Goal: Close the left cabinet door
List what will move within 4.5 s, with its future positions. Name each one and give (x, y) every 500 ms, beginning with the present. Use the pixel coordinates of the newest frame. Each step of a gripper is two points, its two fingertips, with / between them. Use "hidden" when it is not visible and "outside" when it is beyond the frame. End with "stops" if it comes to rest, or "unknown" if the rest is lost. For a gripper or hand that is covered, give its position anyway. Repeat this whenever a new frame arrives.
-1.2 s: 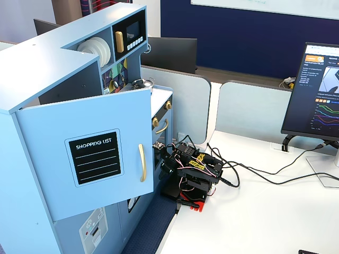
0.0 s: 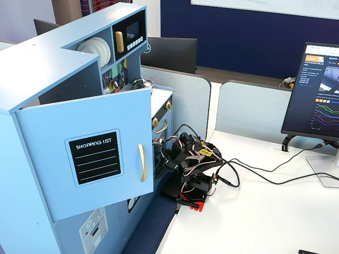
blue cabinet door with shopping list: (91, 151) (91, 151) (91, 151) (91, 151) (88, 149) (77, 143) (68, 137) stops
black robot gripper: (154, 177)/(156, 179) (155, 168)/(162, 169) (164, 173)/(172, 175) (159, 181)/(167, 185) (141, 182)/(149, 187) (117, 162)/(121, 168) (97, 147)/(99, 153) (105, 147)/(107, 152) (144, 155)/(147, 157) (157, 174)/(159, 175)

